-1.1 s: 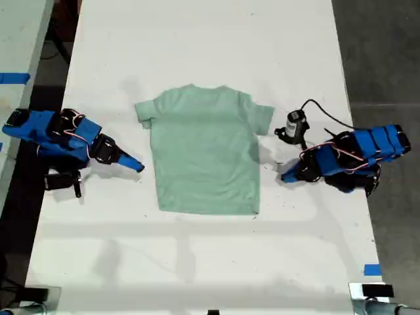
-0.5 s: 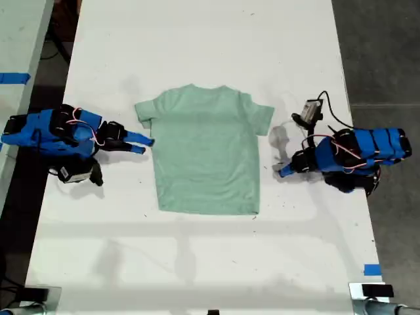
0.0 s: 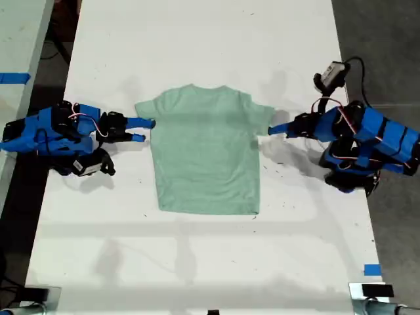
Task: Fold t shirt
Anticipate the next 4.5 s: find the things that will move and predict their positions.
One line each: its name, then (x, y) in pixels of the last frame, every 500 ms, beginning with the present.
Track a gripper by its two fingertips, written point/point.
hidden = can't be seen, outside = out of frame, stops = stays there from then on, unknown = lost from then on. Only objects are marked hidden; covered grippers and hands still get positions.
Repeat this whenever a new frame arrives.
robot's left gripper: (147, 140)/(155, 133) (146, 140)/(148, 139) (146, 140)/(148, 139) (146, 140)/(148, 139) (146, 140)/(148, 139) (145, 125)/(145, 125) (143, 119)/(143, 119) stops
robot's right gripper: (286, 135)/(274, 131) (285, 110)/(270, 105) (273, 101)/(272, 101) (219, 116)/(216, 116) (240, 126)/(230, 127) (276, 159)/(275, 159) (281, 159)/(281, 159) stops

